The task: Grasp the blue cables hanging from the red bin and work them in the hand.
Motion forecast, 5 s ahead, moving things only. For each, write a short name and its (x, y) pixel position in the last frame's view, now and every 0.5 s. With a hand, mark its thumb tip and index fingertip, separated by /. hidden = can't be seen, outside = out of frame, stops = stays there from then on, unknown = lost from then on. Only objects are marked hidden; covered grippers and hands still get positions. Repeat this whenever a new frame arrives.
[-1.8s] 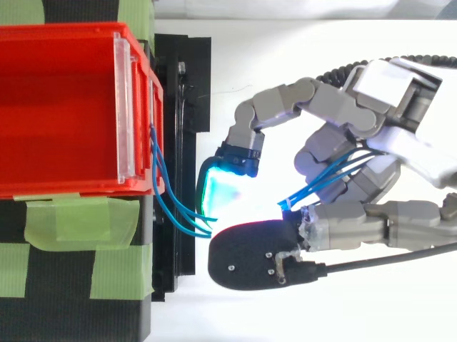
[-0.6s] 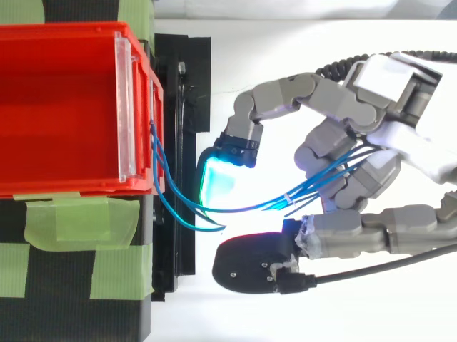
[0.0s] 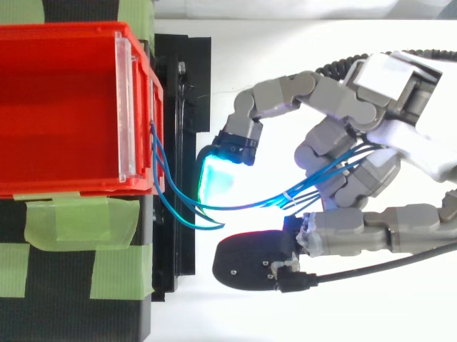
blue cable bundle: (248, 204) (246, 200) (248, 205) (248, 206) (247, 202) (246, 196) (245, 190) (244, 190) (244, 192) (244, 198) (245, 204)
robot hand: (219, 242)/(211, 214) (220, 237)/(209, 207) (225, 253)/(214, 219) (222, 245)/(213, 221) (217, 232)/(209, 214) (215, 223)/(205, 206) (214, 214)/(200, 198) (216, 209)/(196, 198) (216, 211)/(193, 201) (214, 228)/(192, 209) (215, 254)/(191, 217)

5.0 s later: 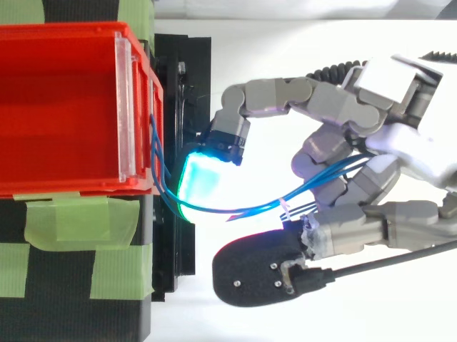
blue cable bundle: (245, 204) (246, 205) (247, 211) (248, 216) (249, 216) (249, 216) (249, 216) (248, 217) (248, 221) (249, 224) (248, 224)
robot hand: (215, 254)/(191, 217) (238, 295)/(193, 218) (238, 294)/(201, 228) (237, 292)/(209, 238) (236, 286)/(214, 238) (234, 282)/(216, 239) (229, 277)/(216, 240) (225, 276)/(216, 240) (228, 284)/(219, 241) (231, 291)/(222, 241) (225, 281)/(222, 241)

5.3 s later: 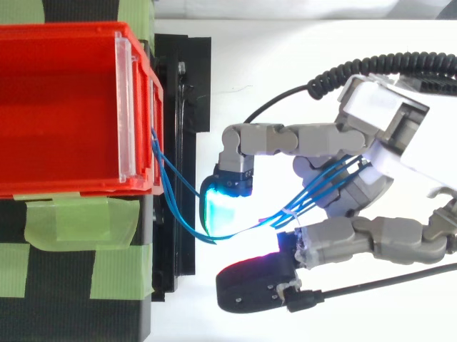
robot hand: (218, 268)/(220, 240) (216, 265)/(220, 242) (214, 263)/(219, 243) (214, 260)/(222, 240) (225, 254)/(233, 235) (231, 255)/(240, 236) (229, 262)/(237, 242) (230, 262)/(238, 242) (230, 260)/(239, 241) stops

